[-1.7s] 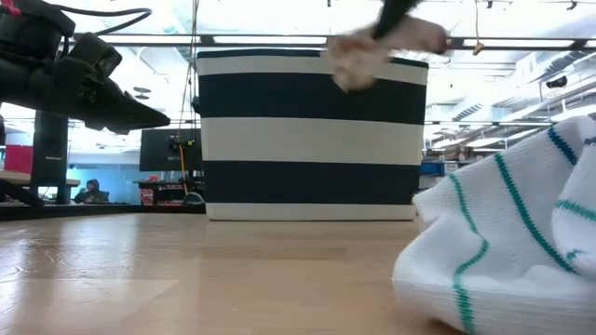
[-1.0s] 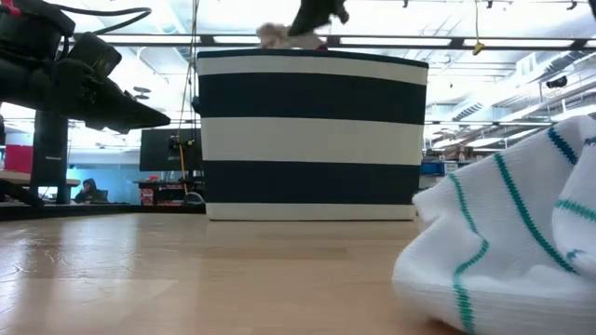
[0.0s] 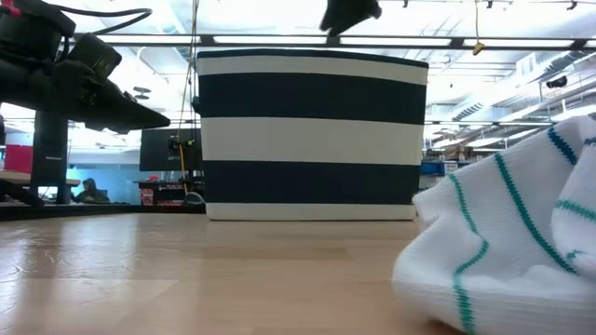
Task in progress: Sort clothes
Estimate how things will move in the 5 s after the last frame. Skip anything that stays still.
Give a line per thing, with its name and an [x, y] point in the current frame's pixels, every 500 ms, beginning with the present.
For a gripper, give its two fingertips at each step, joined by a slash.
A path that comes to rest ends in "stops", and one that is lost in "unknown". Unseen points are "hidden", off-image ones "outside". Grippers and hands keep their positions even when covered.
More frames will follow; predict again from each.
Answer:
white sock with teal stripes: [508, 240] [508, 240] [508, 240] [508, 240] [508, 240] [508, 240] [510, 254] [517, 250] [483, 130] [343, 36] hidden
robot's right gripper: [322, 29]/[329, 36] [374, 4]/[381, 12] outside outside/[438, 4] [461, 59]/[441, 91] [473, 99]/[441, 143] [523, 187]/[479, 218] [547, 275]/[542, 276] [443, 97]/[443, 98] outside [302, 45]/[302, 45]

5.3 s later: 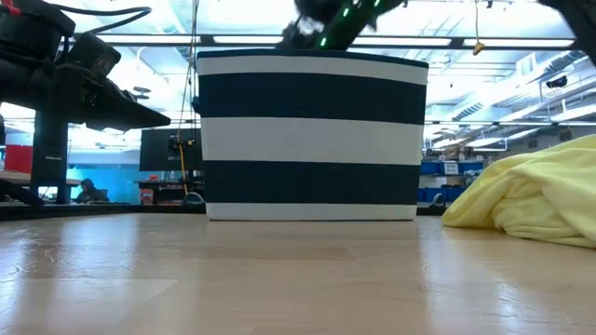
yellow garment: [533, 195] [533, 195] [533, 195] [533, 195] [533, 195] [533, 195] [532, 199] [529, 207] [529, 191] [524, 143] [458, 87]
robot's right gripper: [284, 106]/[285, 106] [282, 151]/[285, 152] [309, 74]/[317, 82] [371, 23]/[378, 31] outside [519, 64]/[531, 69] [543, 155]/[557, 158] [534, 220]/[557, 230] [554, 198]/[555, 199] [504, 57]/[504, 57] outside

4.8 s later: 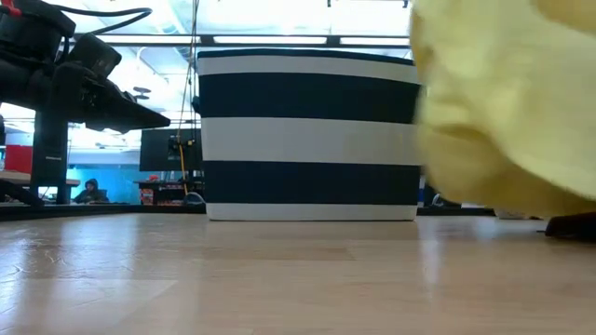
yellow garment: [510, 104] [380, 62] [338, 38] [288, 35] [293, 49] hidden hidden hidden hidden hidden hidden
robot's right gripper: outside outside outside outside outside [277, 104]/[277, 104] [259, 157]/[259, 158] [257, 150]/[260, 152] [288, 82]/[294, 90] [350, 44]/[356, 53] [400, 31]/[405, 43]

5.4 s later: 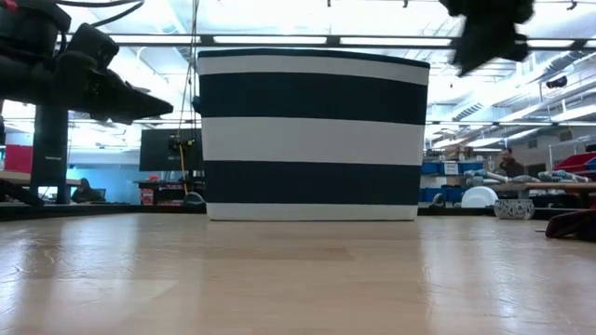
maroon garment: [574, 225] [574, 225] [574, 225] [573, 220] [573, 194] [554, 133] [530, 126] [525, 137] [508, 169] [498, 193] [498, 193]
black garment: hidden hidden hidden hidden [581, 209] [561, 154] [543, 150] [534, 165] [518, 206] [512, 216] [512, 216]
robot's left gripper: [171, 110]/[168, 108] [173, 96]/[171, 93] [173, 101]/[170, 99] stops
robot's right gripper: [454, 65]/[459, 76] [555, 97]/[566, 102] [594, 153]/outside outside outside [554, 59]/[554, 59] [530, 52]/[532, 53] [524, 64]/[525, 65] [510, 63]/[515, 65] [501, 71]/[506, 73] [522, 117]/[538, 114]

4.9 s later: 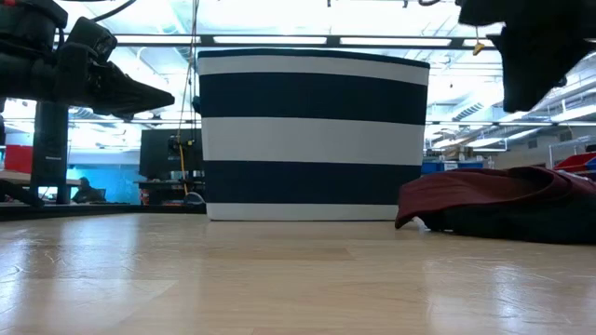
maroon garment: [498, 193] [499, 194] [500, 198] [500, 198] [500, 198] [500, 198] [500, 200] [502, 200] [490, 181] [467, 149] [436, 107]
robot's right gripper: [513, 112]/[526, 111] [527, 164]/[548, 165] [553, 185]/[554, 184] [522, 93]/[522, 93] [546, 164]/[558, 163] [537, 158]/[549, 161] [530, 185]/[554, 186] [547, 213]/[563, 209] [538, 174]/[539, 174] [495, 106]/[495, 106] [434, 19]/[434, 19]

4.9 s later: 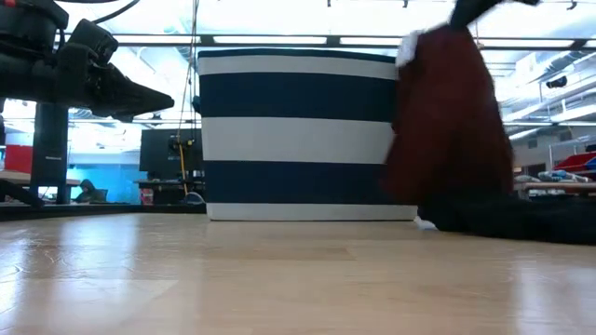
maroon garment: [449, 123] [384, 44] hidden hidden hidden hidden hidden hidden hidden hidden hidden
black garment: [512, 218] [511, 217] [510, 217] [510, 217] [510, 217] [510, 217] [510, 217] [510, 217] [510, 217] [510, 218] [498, 219]
robot's left gripper: [172, 104]/[170, 102] [172, 104]/[170, 102] [172, 105]/[170, 103] [172, 107]/[171, 105] [172, 107]/[170, 105] [172, 108]/[170, 106] [171, 113]/[169, 111] stops
robot's right gripper: [451, 38]/[451, 38] outside outside [297, 66]/[298, 66] [287, 139]/[288, 139] [297, 96]/[302, 99] [337, 39]/[343, 45] [410, 39]/[415, 46] [487, 133]/[493, 138] [498, 196]/[510, 193] [449, 233]/[457, 229]

